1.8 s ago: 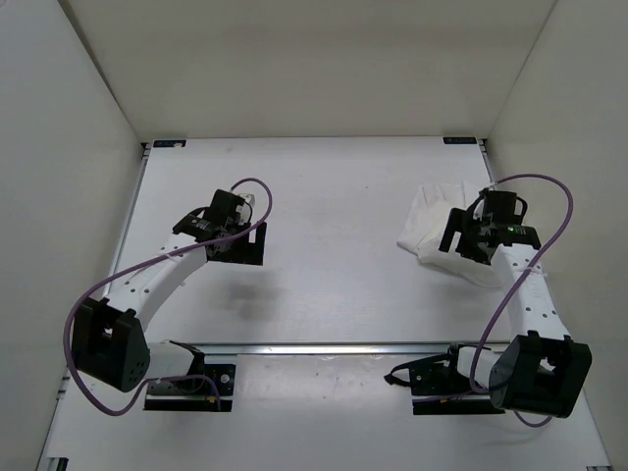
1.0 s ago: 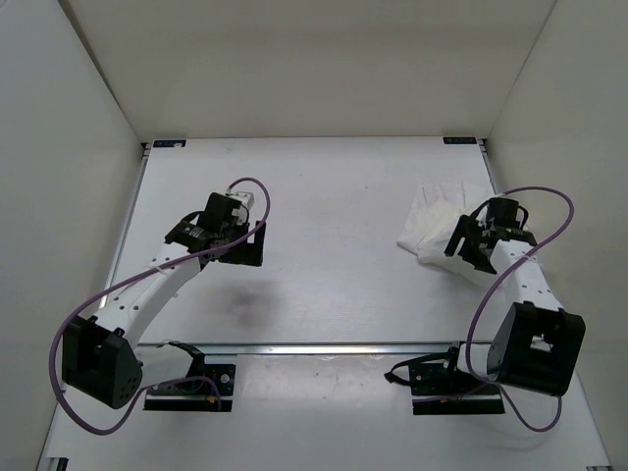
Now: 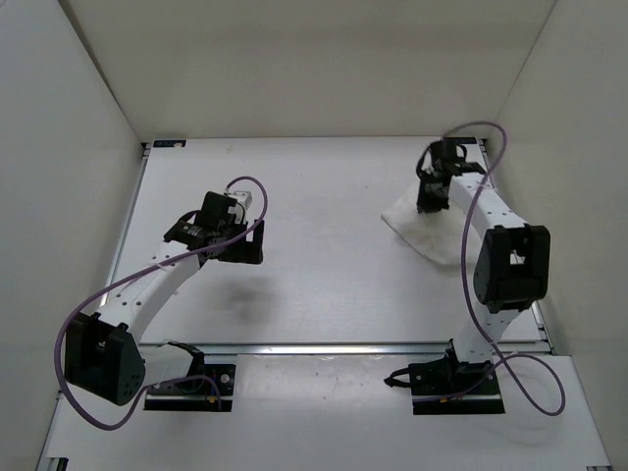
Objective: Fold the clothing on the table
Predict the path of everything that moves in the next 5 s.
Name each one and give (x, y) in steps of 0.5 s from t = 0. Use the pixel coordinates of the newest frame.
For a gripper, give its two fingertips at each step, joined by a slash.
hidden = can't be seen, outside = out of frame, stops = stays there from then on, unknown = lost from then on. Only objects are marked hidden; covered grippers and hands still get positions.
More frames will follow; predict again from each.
white pleated skirt: (438, 224) (402, 238) (367, 253) (351, 259) (351, 259) (351, 259) (349, 254) (345, 245) (345, 245) (339, 242) (336, 240)
robot's left gripper: (230, 252)/(263, 255) (223, 242)/(256, 240) (241, 248)/(273, 247) (294, 288)/(320, 289) (329, 281)/(355, 285) (329, 288)/(339, 292) (331, 272)/(331, 272) (345, 236)/(345, 236) (343, 240)/(343, 240) (339, 256)/(341, 257) (320, 283)/(346, 293)
robot's right gripper: (417, 209)/(417, 209) (366, 145)/(366, 145) (383, 275)/(405, 281) (401, 260)/(428, 266) (393, 274)/(419, 279) (398, 277)/(423, 284) (393, 281)/(418, 285) (364, 284)/(386, 282) (366, 276)/(391, 269) (385, 263)/(385, 263) (382, 263)/(382, 263)

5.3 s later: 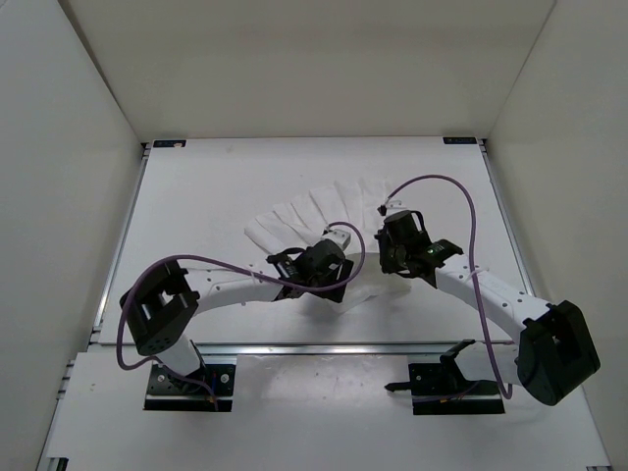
white pleated skirt: (336, 240) (335, 240) (332, 209) (329, 176) (326, 176) (322, 239) (320, 273) (320, 270) (320, 267) stops
robot's left gripper: (319, 281)/(343, 291) (328, 289)/(335, 293) (306, 258)/(306, 258) (283, 239)/(283, 239) (287, 77)/(287, 77) (280, 261)/(280, 261) (281, 245)/(281, 245) (248, 224)/(278, 223) (273, 238)/(275, 238) (288, 246)/(288, 246) (272, 248)/(273, 248)
robot's right gripper: (382, 262)/(382, 262) (382, 260)/(382, 260) (400, 250)/(400, 250) (384, 245)/(384, 245) (410, 99)/(410, 99) (388, 264)/(388, 264) (380, 246)/(380, 246) (383, 228)/(407, 230) (377, 258)/(383, 258) (367, 267)/(367, 267) (384, 262)/(384, 262)

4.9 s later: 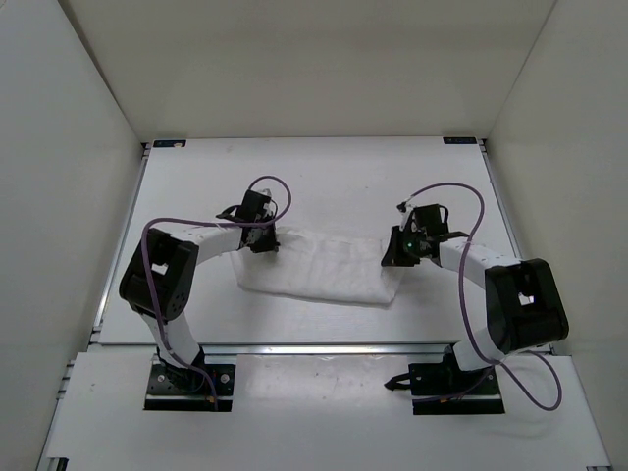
white pleated skirt: (318, 266) (315, 265) (315, 265) (325, 253) (335, 240) (339, 237) (339, 243) (336, 245) (331, 245) (326, 246) (324, 246)
robot's left gripper: (274, 248)/(275, 248) (261, 226)/(285, 224) (247, 264)/(261, 264) (252, 269)/(257, 269) (277, 261)/(277, 261) (315, 256)/(316, 256) (323, 258)/(324, 258) (321, 260)/(321, 260) (289, 232)/(298, 226) (309, 239)/(312, 239) (275, 242)/(305, 244)
robot's right gripper: (382, 263)/(382, 263) (379, 242)/(403, 243) (375, 281)/(403, 281) (375, 276)/(382, 276) (399, 252)/(399, 252) (342, 215)/(342, 215) (320, 241)/(320, 241) (306, 257)/(320, 255) (344, 212)/(351, 212) (349, 250)/(350, 250) (356, 230)/(376, 230)

